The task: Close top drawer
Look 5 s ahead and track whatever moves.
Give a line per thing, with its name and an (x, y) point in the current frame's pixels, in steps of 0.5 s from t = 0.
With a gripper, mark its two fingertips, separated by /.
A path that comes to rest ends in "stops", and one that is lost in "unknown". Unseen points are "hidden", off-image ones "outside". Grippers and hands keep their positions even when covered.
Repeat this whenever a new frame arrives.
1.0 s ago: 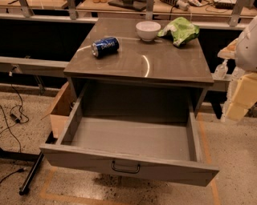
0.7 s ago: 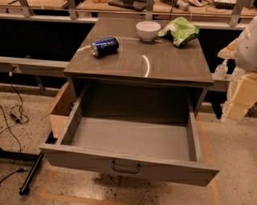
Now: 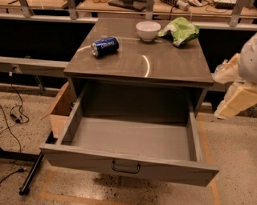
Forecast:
grey wooden drawer with black handle: (131, 131) (131, 131) (131, 131) (131, 131) (131, 131) (131, 131) (131, 131) (131, 131) (131, 131) (131, 129) (132, 126)
white robot gripper with yellow fingers: (214, 77)/(216, 115) (214, 112)/(214, 122) (211, 133)/(211, 138) (208, 146)/(208, 151) (207, 152)/(207, 156) (203, 160)/(203, 164) (193, 168)/(193, 172) (184, 176)/(182, 180) (176, 175)/(175, 179) (172, 169)/(171, 173) (169, 162)/(167, 166)

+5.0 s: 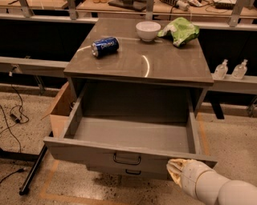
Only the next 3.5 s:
grey wooden drawer with black handle: (132, 126) (133, 121) (134, 115) (135, 110) (135, 106) (136, 104) (136, 101) (136, 100)
white robot gripper with yellow fingers: (169, 162)/(167, 166) (165, 153)/(163, 157) (157, 143)/(156, 147) (147, 135)/(145, 139) (143, 128)/(142, 132) (143, 122)/(142, 126) (143, 116)/(142, 120) (147, 116)/(146, 119)

